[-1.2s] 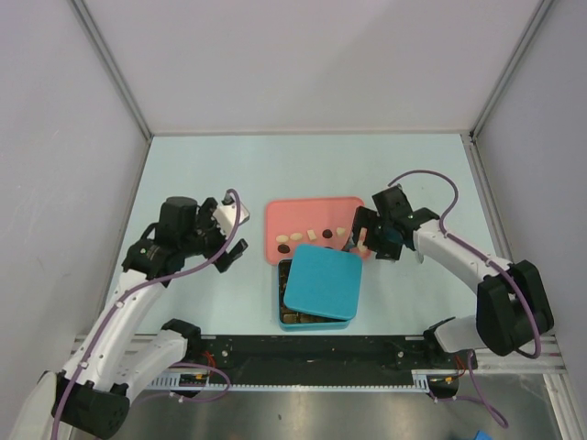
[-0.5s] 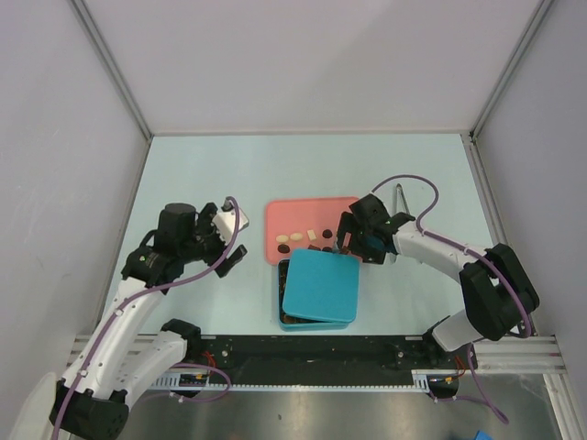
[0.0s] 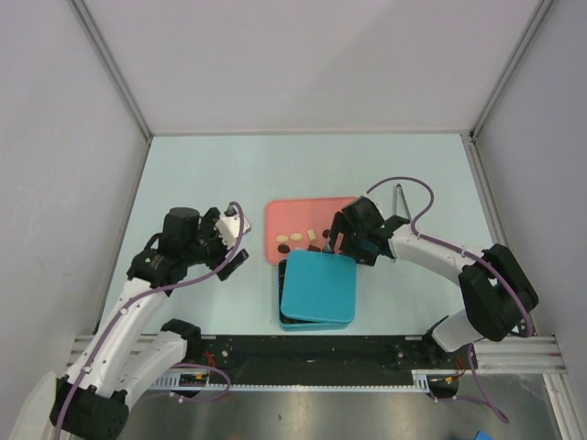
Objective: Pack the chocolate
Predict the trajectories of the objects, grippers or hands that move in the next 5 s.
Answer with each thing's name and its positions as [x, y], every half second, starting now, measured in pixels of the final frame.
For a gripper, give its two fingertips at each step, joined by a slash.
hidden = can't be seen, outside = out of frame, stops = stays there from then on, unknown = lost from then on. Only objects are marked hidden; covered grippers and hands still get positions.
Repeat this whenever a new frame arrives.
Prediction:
robot's left gripper: [223, 234]/[242, 261] [225, 237]/[243, 264] [225, 238]/[243, 265] [232, 239]/[248, 267] [255, 251]/[266, 282] [266, 255]/[274, 286] [256, 254]/[266, 284] [266, 243]/[277, 273] [271, 250]/[280, 280] [273, 254]/[282, 283] [273, 255]/[282, 284]
robot's right gripper: [326, 249]/[353, 260] [317, 246]/[345, 256] [316, 242]/[344, 252] [335, 231]/[362, 244] [328, 263]/[355, 276] [321, 267]/[348, 280] [324, 264]/[351, 277] [329, 268]/[357, 282] [325, 272]/[351, 285] [321, 272]/[347, 285] [325, 273]/[352, 286]

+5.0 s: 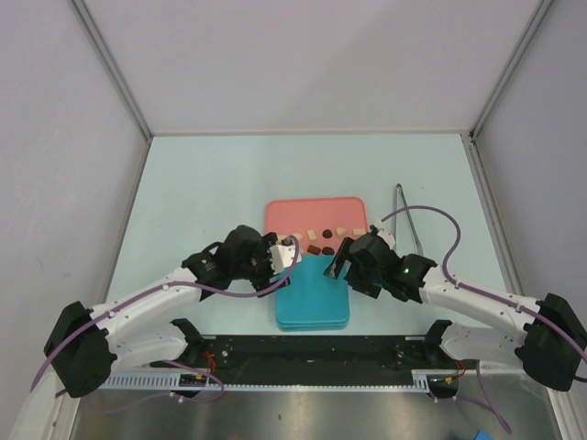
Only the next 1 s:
robot's left gripper: [273, 255]/[282, 284] [267, 242]/[278, 274] [246, 224]/[263, 255]
robot's right gripper: [326, 272]/[353, 285] [334, 267]/[362, 274] [327, 268]/[357, 263]

